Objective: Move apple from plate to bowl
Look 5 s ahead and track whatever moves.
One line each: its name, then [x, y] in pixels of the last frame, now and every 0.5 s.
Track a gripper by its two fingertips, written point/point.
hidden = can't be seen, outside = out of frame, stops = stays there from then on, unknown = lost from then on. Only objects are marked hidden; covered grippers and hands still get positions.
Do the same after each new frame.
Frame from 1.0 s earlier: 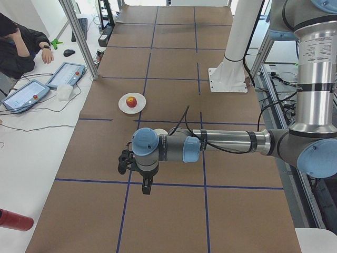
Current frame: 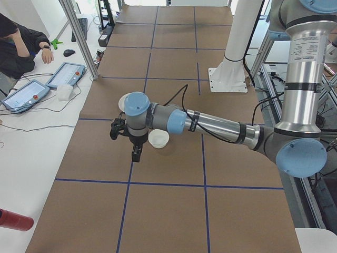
robot's left gripper: [137, 159]/[142, 142] [137, 119]/[139, 106] [132, 102]/[133, 91] [124, 99]/[124, 89] [126, 100]/[127, 91] [126, 103]/[127, 93] [125, 105]/[126, 95] [126, 106]/[127, 96] [130, 105]/[131, 95] [133, 106]/[134, 96] [134, 107]/[134, 98]

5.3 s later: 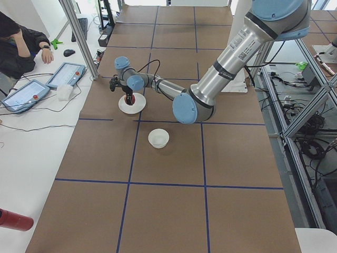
red and yellow apple: [130, 99] [140, 105] [149, 117] [156, 130] [159, 134] [157, 138] [157, 139] [157, 139] [157, 139] hidden hidden
robot's left gripper: [131, 105]/[132, 98] [138, 108]/[139, 100] [151, 125]/[152, 117] [158, 138]/[158, 128] [160, 141]/[160, 131] [159, 142]/[159, 132] [157, 139]/[159, 127] [144, 130]/[148, 118] [132, 142]/[138, 128] [149, 177]/[155, 159] [159, 188]/[163, 169]

